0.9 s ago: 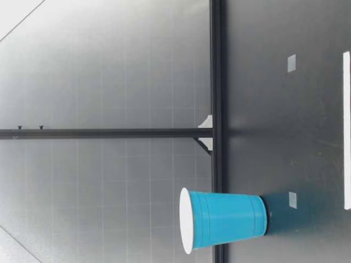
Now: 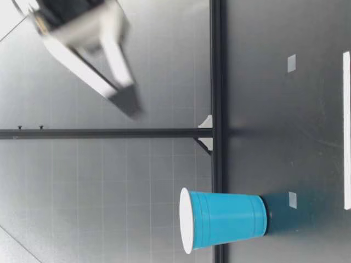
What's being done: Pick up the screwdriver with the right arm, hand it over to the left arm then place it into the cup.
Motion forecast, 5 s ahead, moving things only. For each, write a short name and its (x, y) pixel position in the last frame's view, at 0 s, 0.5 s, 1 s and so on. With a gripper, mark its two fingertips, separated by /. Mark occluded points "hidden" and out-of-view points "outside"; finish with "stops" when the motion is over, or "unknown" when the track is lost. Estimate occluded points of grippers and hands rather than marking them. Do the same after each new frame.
yellow-handled screwdriver: hidden hidden hidden hidden hidden hidden (298, 205) (162, 194) (106, 207) (104, 217) (104, 216)
right gripper: (133, 116)/(139, 113) (211, 155)/(215, 145) (289, 194)/(290, 177) (350, 224)/(350, 203) (350, 219)/(350, 202) (350, 214)/(350, 202) (307, 213)/(305, 205) (165, 199)/(169, 192) (104, 212)/(111, 204) (101, 224)/(108, 216) (100, 219)/(109, 210)
left gripper: outside outside outside outside outside outside outside (52, 262)/(67, 259) (47, 249)/(62, 237) (47, 234)/(57, 226) (51, 230)/(55, 228)

